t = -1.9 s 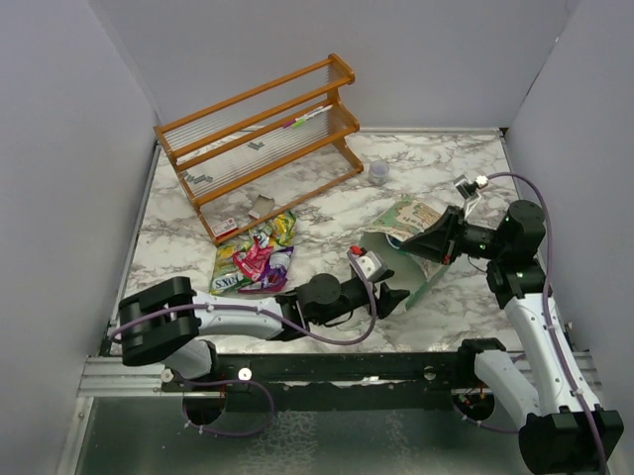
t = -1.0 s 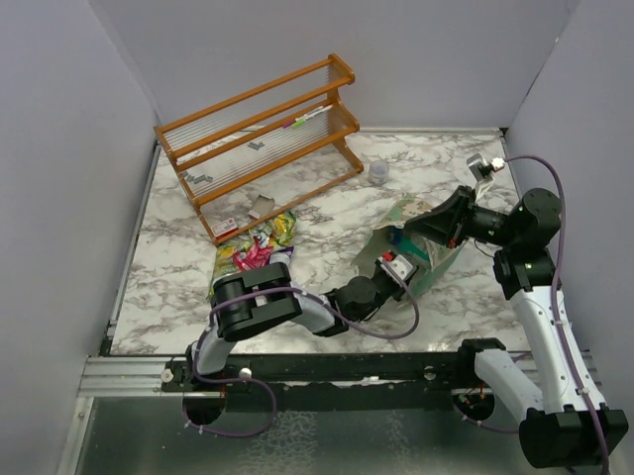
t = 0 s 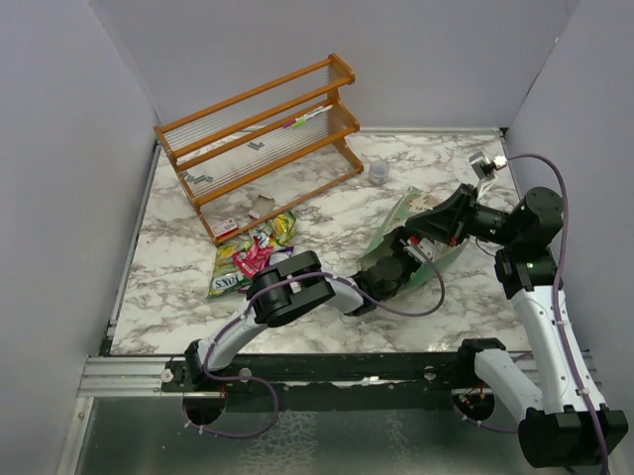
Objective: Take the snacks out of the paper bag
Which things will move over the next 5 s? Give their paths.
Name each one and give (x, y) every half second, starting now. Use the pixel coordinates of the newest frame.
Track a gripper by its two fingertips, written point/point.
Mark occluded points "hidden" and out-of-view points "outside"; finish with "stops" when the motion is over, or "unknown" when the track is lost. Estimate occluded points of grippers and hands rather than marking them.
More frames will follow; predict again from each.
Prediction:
green paper bag: (411, 242) (407, 250) (411, 251) (410, 244) (410, 244) (406, 249) (405, 251) (406, 252) (405, 264) (404, 265) (406, 257)
teal snack packet: hidden (416, 243) (402, 260) (317, 215) (258, 230) (265, 240) (269, 245) stops
blue M&M's packet: hidden hidden (381, 229) (380, 230) (380, 230) (380, 234) (380, 237) (381, 240) (380, 251) (380, 254) hidden
large purple snack packet: hidden hidden (413, 236) (413, 230) (413, 230) (412, 235) (411, 239) (412, 242) (409, 246) (410, 249) hidden
green and yellow candy packet: (230, 270) (230, 270) (230, 270) (230, 270) (222, 269) (219, 270) stops
red snack packet: (253, 260) (253, 260) (253, 260) (253, 260) (246, 267) hidden (236, 277) (236, 277) hidden (236, 277) (236, 277)
robot's left gripper: (416, 233)/(432, 248) (408, 240)/(410, 241) (398, 265)/(399, 267) (320, 226)/(321, 227) (272, 239)/(273, 239) (266, 238)/(296, 242) (331, 224)/(355, 241) (394, 267)/(401, 273) (401, 271)/(402, 272) (393, 266)/(396, 269) (377, 246)/(392, 256)
robot's right gripper: (406, 222)/(406, 221) (407, 220)/(407, 219) (416, 203)/(416, 202) (421, 197)/(422, 196) (421, 197)/(421, 197) (414, 202)/(415, 202) (408, 212)/(408, 211) stops

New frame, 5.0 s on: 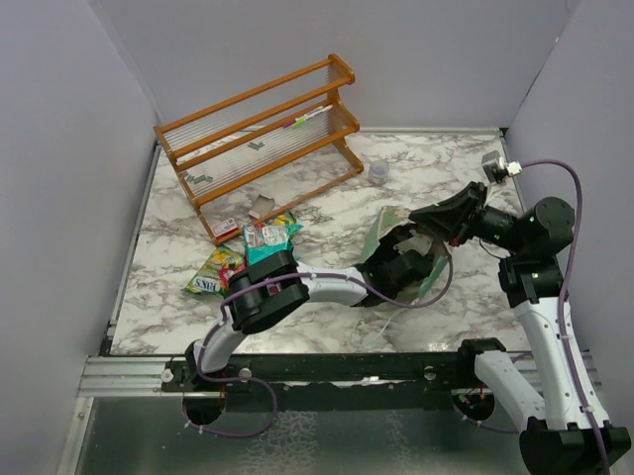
green paper bag: (406, 257) (405, 254) (404, 252) (402, 249) (404, 252) (383, 277) (379, 282) (391, 271) (391, 265) (389, 261) (442, 236)
blue M&M's packet: hidden hidden hidden hidden hidden hidden hidden hidden (398, 206) (313, 164) (286, 248)
large purple snack packet: hidden hidden hidden hidden (416, 257) (382, 281) (371, 286) (382, 272) (388, 263) (390, 260) (444, 225)
green and yellow candy packet: hidden hidden hidden hidden hidden hidden hidden hidden hidden (381, 267) (439, 233)
robot's left gripper: (378, 246)/(392, 257) (373, 235)/(387, 245) (375, 236)/(388, 247) (364, 231)/(376, 240) (374, 236)/(378, 239) (386, 249)/(389, 253) (380, 255)/(383, 260) (396, 242)/(399, 246) (385, 223)/(389, 228) (312, 179)/(317, 181) (275, 218)/(280, 219)
robot's right gripper: (410, 214)/(410, 213) (409, 216)/(409, 216) (409, 216)/(409, 215) (409, 215)/(409, 214) (410, 213)/(410, 212) (412, 208)/(412, 207) (412, 204)/(413, 204) (414, 199)/(414, 198) (420, 189)/(421, 188) (435, 180)/(436, 180) (444, 159)/(446, 159)

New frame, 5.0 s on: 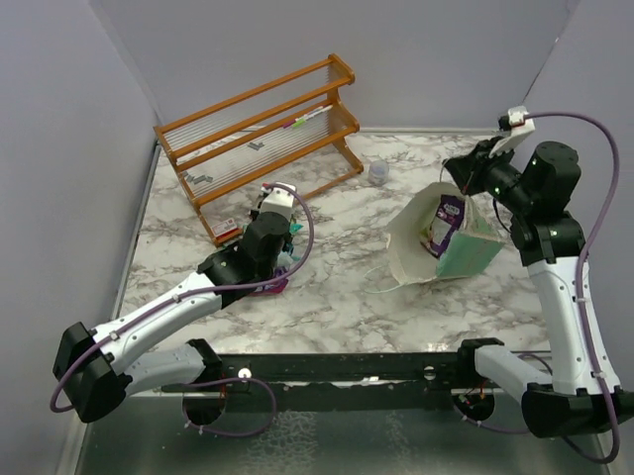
green paper bag: (443, 236) (426, 265) (423, 262) (420, 263) stops
blue M&M's packet: (285, 249) (268, 234) stops
large purple snack packet: (445, 225) (429, 250) (428, 251) (428, 252) hidden (402, 294) (403, 291) (403, 286) (404, 284) (390, 282) (356, 273)
green and yellow candy packet: (440, 233) hidden hidden hidden hidden hidden hidden hidden hidden (415, 264) (415, 264)
robot's left gripper: (275, 218)/(280, 219) (264, 240)/(269, 240) (245, 236)/(276, 235) (302, 219)/(328, 231) (347, 260)/(362, 281) (386, 308)/(396, 329) (403, 298)/(404, 326) (401, 299)/(394, 320) (399, 294)/(398, 296) (394, 278)/(394, 278) (353, 256)/(353, 256)
robot's right gripper: (442, 161)/(444, 160) (407, 225)/(407, 224) (414, 223)/(415, 222) (413, 227)/(414, 226) (395, 268)/(395, 267) (399, 241)/(399, 240) (401, 237)/(401, 236) (403, 236)/(404, 235) (405, 233)/(405, 232) (408, 223)/(409, 223) (410, 218)/(411, 218)

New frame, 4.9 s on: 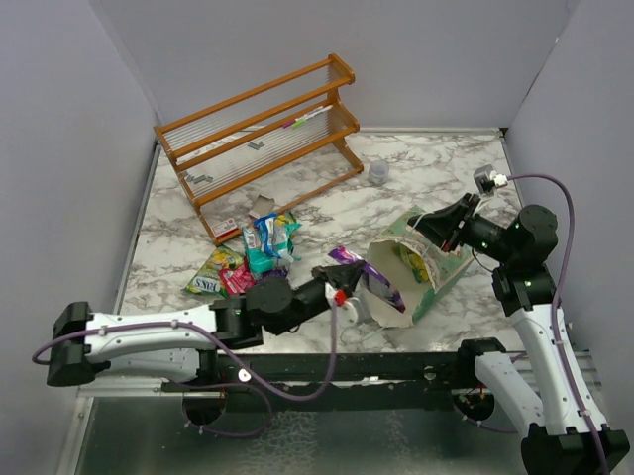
blue M&M's packet: (266, 234) (266, 234) hidden hidden (306, 316) (306, 316) (306, 316) hidden (306, 318) stops
large purple snack packet: (368, 277) (302, 257) (284, 198) (296, 212) (307, 226) (313, 228) stops
robot's left gripper: (366, 263)/(366, 263) (304, 217)/(304, 217) (276, 187)/(276, 187) (319, 202)/(319, 202) (292, 224)/(293, 224) (284, 212)/(302, 208) (359, 257)/(374, 269) (396, 282)/(398, 308) (402, 273)/(398, 289) (409, 269)/(405, 284) (418, 258)/(417, 262)

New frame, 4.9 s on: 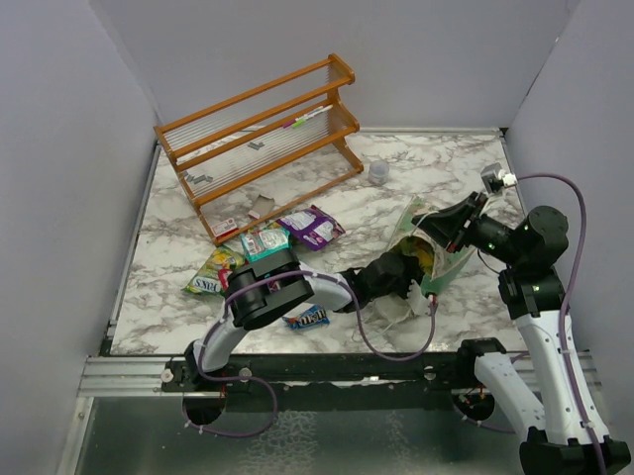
green paper bag: (421, 260) (412, 267) (407, 270) (411, 267) (411, 268) (412, 259) (414, 262) (418, 272) (424, 269) (423, 264) (422, 259)
green and yellow candy packet: (418, 256) (413, 261) (410, 264) (413, 263) (414, 261) (414, 255) (417, 261) (419, 268) (428, 268) (372, 243) (324, 227)
robot's left gripper: (417, 259)/(415, 265) (414, 255)/(414, 255) (421, 266)/(421, 266) (416, 268)/(416, 276) (408, 272)/(410, 293) (401, 269)/(402, 281) (402, 263)/(402, 265) (408, 267)/(408, 269) (404, 255)/(405, 258) (341, 221)/(342, 223) (297, 226)/(299, 227)
robot's right gripper: (413, 218)/(414, 217) (414, 217)/(415, 216) (416, 214)/(417, 213) (416, 212)/(417, 212) (417, 211)/(418, 211) (417, 212)/(418, 211) (417, 213)/(418, 212) (421, 208)/(421, 208) (428, 200)/(429, 199) (432, 196)/(434, 196) (431, 195)/(432, 195)

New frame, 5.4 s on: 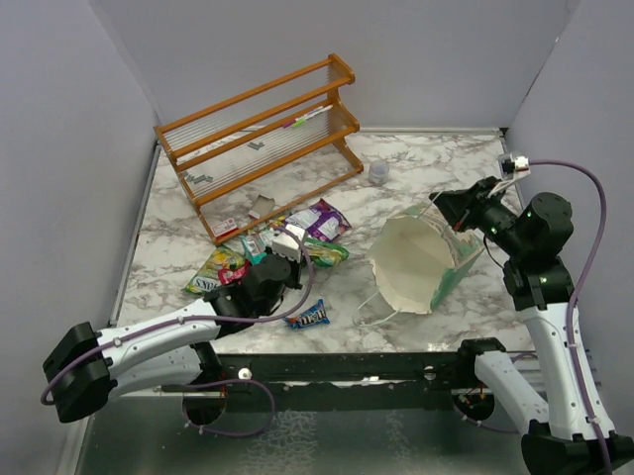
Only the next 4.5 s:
green paper bag: (423, 259) (415, 250) (401, 225) (410, 208) (423, 204) (464, 221) (525, 245) (436, 207) (412, 190) (423, 192)
green and yellow candy packet: (319, 251) (329, 266) (332, 269) (331, 274) stops
robot's left gripper: (301, 255)/(303, 256) (305, 268)/(310, 270) (295, 263)/(314, 270) (290, 251)/(314, 260) (285, 244)/(312, 254) (258, 198)/(299, 206) (234, 146)/(280, 154) (238, 156)/(283, 166) (238, 156)/(283, 166) (245, 161)/(288, 171)
robot's right gripper: (432, 193)/(433, 193) (424, 186)/(425, 186) (440, 148)/(441, 149) (479, 155)/(481, 156) (499, 170)/(501, 171) (498, 151)/(534, 173) (476, 143)/(518, 152) (458, 139)/(494, 148) (447, 158)/(483, 168) (443, 123)/(483, 127)

